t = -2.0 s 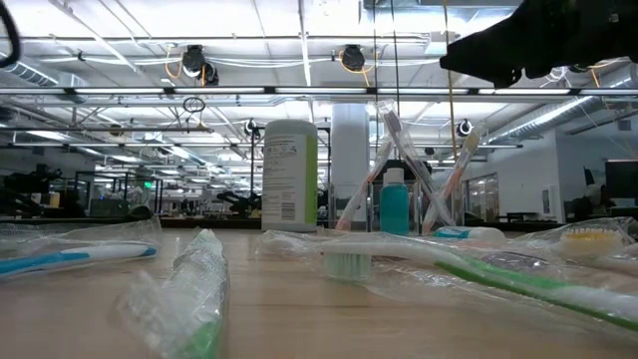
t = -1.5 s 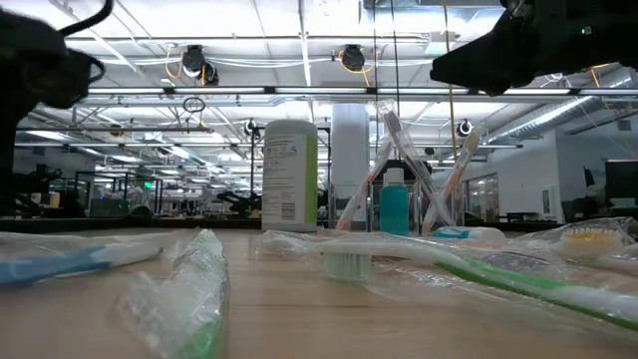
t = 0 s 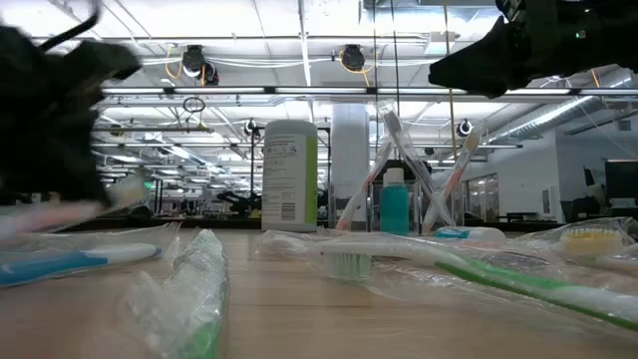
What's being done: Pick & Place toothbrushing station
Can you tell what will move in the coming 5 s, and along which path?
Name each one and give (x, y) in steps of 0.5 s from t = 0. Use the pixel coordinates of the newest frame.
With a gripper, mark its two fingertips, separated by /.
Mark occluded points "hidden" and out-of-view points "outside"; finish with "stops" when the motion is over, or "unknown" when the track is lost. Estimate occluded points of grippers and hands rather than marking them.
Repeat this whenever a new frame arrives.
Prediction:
wrapped orange toothbrush: (55, 214) (278, 99) (343, 90) (356, 148) (360, 172) stops
robot's left gripper: (119, 202)/(122, 200) (314, 44)/(316, 41) (351, 57)/(351, 56) (358, 111)/(360, 110) (358, 147)/(362, 145) (356, 148)/(366, 143) (323, 105)/(335, 97) (298, 81)/(305, 71) (296, 93)/(301, 85) (300, 87)/(306, 77) (301, 85)/(308, 75)
robot's right gripper: (429, 80)/(429, 88) (439, 97)/(434, 109) (485, 128)/(471, 148) (486, 154)/(472, 171) (486, 154)/(472, 171) (487, 155)/(472, 172) (473, 156)/(463, 172) (441, 166)/(428, 176) (618, 170)/(556, 168) (626, 246)/(573, 234) outside/(616, 217)

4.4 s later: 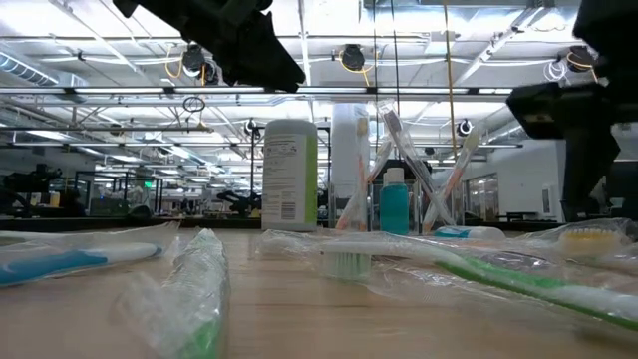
wrapped orange toothbrush with yellow bristles: (620, 256) (617, 256) (619, 260) (616, 258) (614, 260) (602, 260) (531, 224) (459, 187) (415, 168) (412, 172) (380, 196)
robot's left gripper: (299, 89)/(305, 79) (301, 85)/(308, 76) (301, 85)/(308, 75) (301, 85)/(307, 75) (301, 85)/(307, 75) (300, 86)/(307, 75) (301, 85)/(308, 73) (368, 55)/(364, 28) (446, 127)/(448, 102) (441, 136)/(442, 128) (415, 163)/(415, 162)
robot's right gripper: (621, 229)/(570, 219) outside/(610, 211) outside/(625, 267) outside/(597, 223) outside/(635, 295) (605, 262)/(603, 261) (527, 45)/(526, 45) (491, 47)/(491, 47) (492, 62)/(492, 62) (495, 67)/(495, 67) (501, 60)/(501, 60)

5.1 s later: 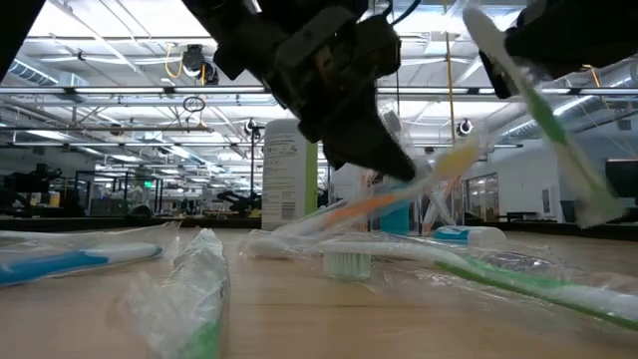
wrapped orange toothbrush with yellow bristles: (368, 205) (354, 217) (341, 229) (327, 241) stops
wrapped green toothbrush: (542, 115) (509, 118) (475, 121) (442, 125) (431, 149) (440, 159) (444, 159) (438, 164) (430, 167) stops
robot's left gripper: (403, 178)/(403, 178) (369, 213)/(369, 213) (382, 202)/(386, 200) (384, 201)/(387, 199) (398, 189)/(402, 186) (397, 189)/(402, 186) (397, 189)/(402, 186) (397, 190)/(402, 185) (400, 187)/(403, 183) (407, 92)/(407, 81) (407, 96)/(407, 84)
robot's right gripper: (498, 62)/(498, 62) (433, 64)/(433, 64) (409, 50)/(409, 50) (426, 93)/(426, 93) (414, 114)/(414, 114) (434, 129)/(434, 129) (443, 138)/(443, 138) (436, 130)/(444, 132) (456, 103)/(454, 115) (488, 117)/(474, 132) (486, 121)/(473, 135)

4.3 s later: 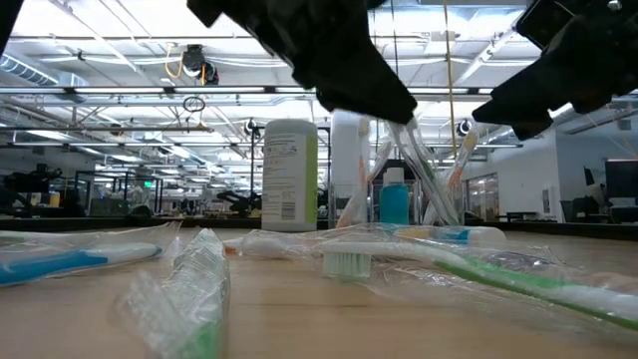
wrapped orange toothbrush with yellow bristles: (327, 241) (327, 241) (327, 241) (327, 241) (327, 241) (315, 238) (311, 236) (358, 109) (388, 83) (363, 93) (354, 130)
robot's left gripper: (406, 116)/(408, 106) (406, 96)/(407, 85) (407, 98)/(409, 85) (389, 190)/(394, 181) (380, 218)/(385, 215) (362, 238)/(367, 240) (361, 239)/(362, 239) (401, 80)/(401, 80) (431, 33)/(431, 33) (369, 52)/(369, 52) (368, 101)/(368, 101)
robot's right gripper: (487, 110)/(472, 126) (489, 121)/(475, 135) (480, 123)/(468, 137) (490, 151)/(480, 164) (495, 162)/(485, 174) (497, 168)/(487, 179) (497, 168)/(487, 179) (497, 169)/(487, 179) (500, 170)/(491, 182) (516, 166)/(505, 181) (500, 165)/(492, 178)

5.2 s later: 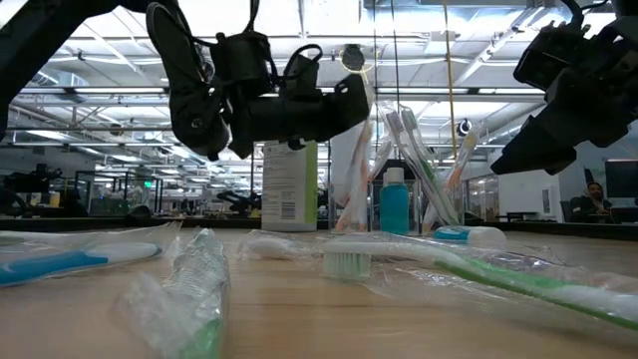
wrapped orange toothbrush with yellow bristles: (355, 146) (353, 158) (351, 171) (350, 177) stops
small blue mouthwash bottle: (467, 236) (467, 236) (467, 236) (467, 236) (467, 236) (467, 236) (467, 236) (467, 236) (465, 236) (459, 236) (447, 227)
robot's left gripper: (366, 113)/(366, 113) (352, 139)/(354, 138) (346, 133)/(359, 130) (335, 89)/(351, 87) (336, 83)/(352, 81) (334, 92)/(349, 89) (333, 95)/(349, 92) (332, 97)/(348, 94) (339, 96)/(354, 92) stops
robot's right gripper: (501, 166)/(493, 179) (501, 166)/(493, 179) (501, 166)/(493, 180) (499, 164)/(482, 174) (509, 217)/(476, 208) (512, 235)/(470, 216) (536, 243)/(481, 221) (514, 272)/(465, 249) (491, 271)/(450, 250) (485, 268)/(451, 253) (469, 256)/(446, 246)

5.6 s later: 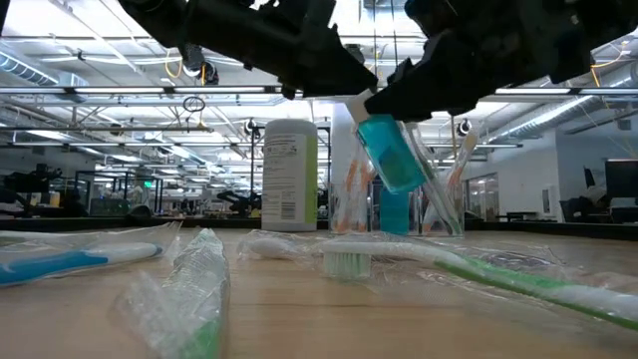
wrapped orange toothbrush with yellow bristles: (351, 177) (351, 177) (351, 177) (351, 177) (351, 177) (351, 177) (351, 177) (351, 177) (351, 177) (346, 177) (333, 177)
small blue mouthwash bottle: (386, 146) (409, 178) (426, 191) (431, 188) (418, 175) (408, 163) (406, 171) (385, 157) (369, 146) (371, 152) (364, 174)
robot's left gripper: (366, 90)/(375, 82) (388, 27)/(383, 12) (362, 53)/(353, 43) (364, 110)/(348, 112) (390, 112)/(378, 126) (390, 120)/(380, 133) (385, 126)/(375, 136) (360, 98)/(355, 103) (379, 108)/(372, 117) (370, 125)/(360, 135) (362, 152)/(350, 161)
robot's right gripper: (363, 119)/(356, 124) (385, 166)/(380, 172) (388, 172)/(384, 178) (391, 157)/(385, 163) (382, 146)/(377, 154) (373, 130)/(369, 139) (382, 132)/(374, 145) (460, 174)/(445, 184) (466, 182)/(451, 190) stops

